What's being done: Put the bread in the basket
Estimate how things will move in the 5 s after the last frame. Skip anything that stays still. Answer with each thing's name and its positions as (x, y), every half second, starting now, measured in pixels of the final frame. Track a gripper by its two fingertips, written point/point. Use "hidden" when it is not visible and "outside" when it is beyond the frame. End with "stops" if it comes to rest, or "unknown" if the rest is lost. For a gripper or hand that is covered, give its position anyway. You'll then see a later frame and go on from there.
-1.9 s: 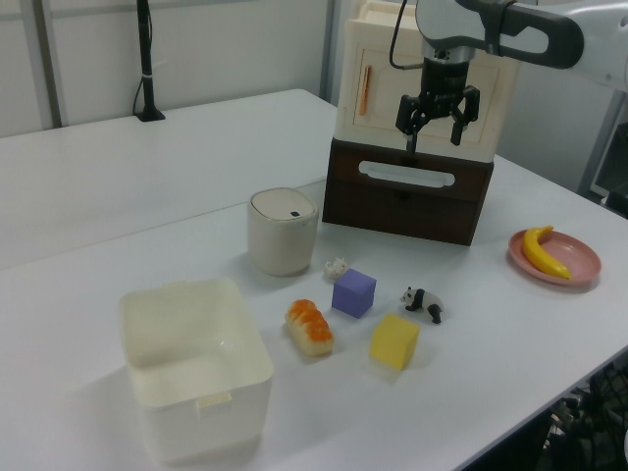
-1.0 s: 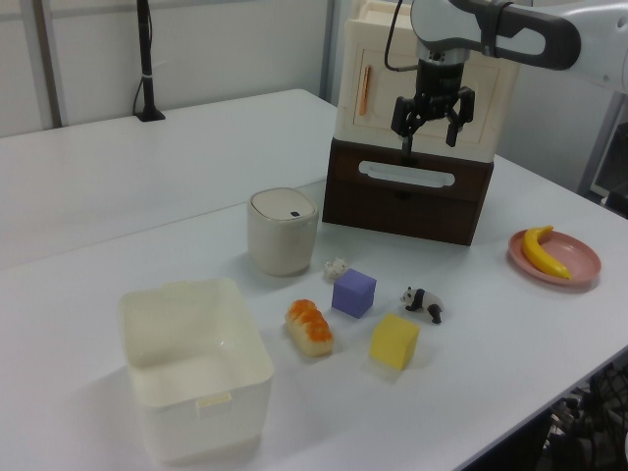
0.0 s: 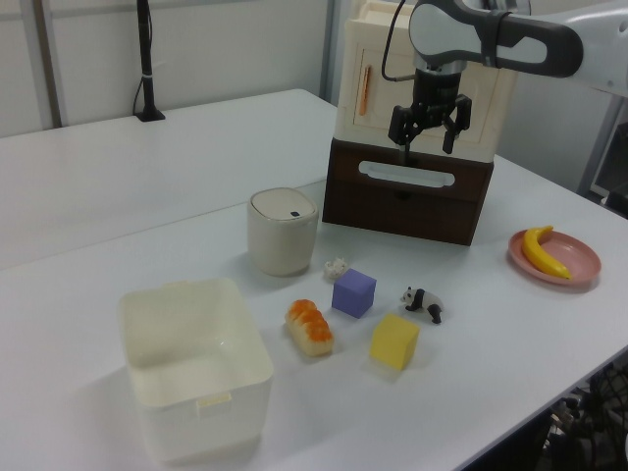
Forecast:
gripper: (446, 152)/(405, 161) (448, 156)/(407, 165) (449, 157)/(408, 167) (445, 162)/(405, 172) (442, 168)/(402, 182) (397, 203)/(361, 224) (366, 225)/(339, 251) (338, 258)/(319, 289) (323, 285)/(302, 315) (322, 296)/(296, 323) (330, 303)/(295, 324)

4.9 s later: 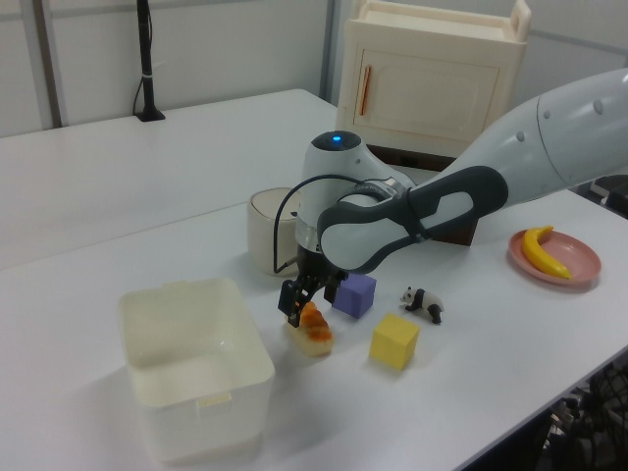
orange-topped bread loaf: (309, 328) (310, 328) (311, 327) (310, 316) (303, 277) (296, 235) (260, 263) (208, 312) (211, 340) (218, 364) (218, 367)
gripper: (328, 301)/(295, 324) (332, 310)/(296, 329) (326, 316)/(301, 330) (315, 323)/(311, 326) (306, 272)/(302, 274) (306, 223)/(302, 224) (262, 255)/(257, 258) (206, 312)/(201, 316) (212, 304)/(185, 326) (219, 294)/(180, 325) (251, 246)/(210, 267)

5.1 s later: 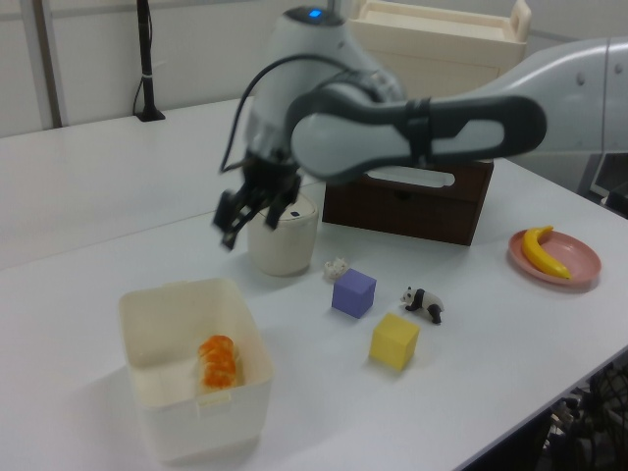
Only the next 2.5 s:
gripper: (268, 228)/(228, 247) (364, 147)/(326, 157) (409, 136)/(371, 146) (428, 139)/(387, 149) (430, 135)/(389, 144) (445, 131)/(402, 138)

